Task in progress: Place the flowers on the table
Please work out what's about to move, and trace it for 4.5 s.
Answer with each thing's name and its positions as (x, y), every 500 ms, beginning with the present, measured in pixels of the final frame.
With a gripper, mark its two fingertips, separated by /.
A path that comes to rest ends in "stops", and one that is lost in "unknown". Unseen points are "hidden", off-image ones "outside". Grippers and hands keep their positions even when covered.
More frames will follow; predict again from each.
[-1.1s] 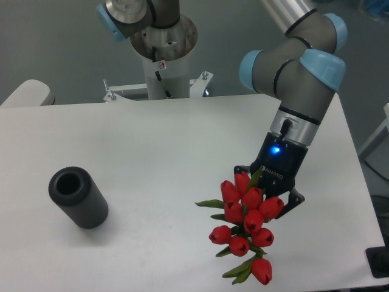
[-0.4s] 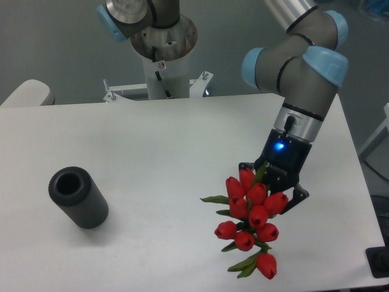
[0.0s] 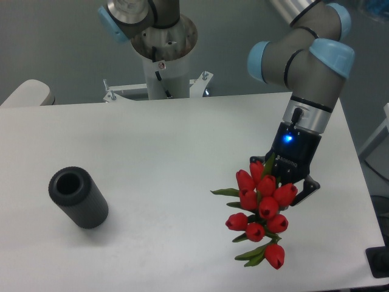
red tulip bouquet: (261, 211) (266, 205) (257, 189) (240, 168) (223, 160) (215, 160) (213, 156) stops
gripper: (273, 219)/(258, 211) (286, 207)/(275, 200) (286, 190)/(278, 182) (252, 168)/(247, 159) (233, 153)/(229, 144) (227, 160)/(223, 148) (246, 174)/(232, 149) (259, 195)/(238, 172) (253, 228)/(224, 202) (260, 248)/(229, 221)

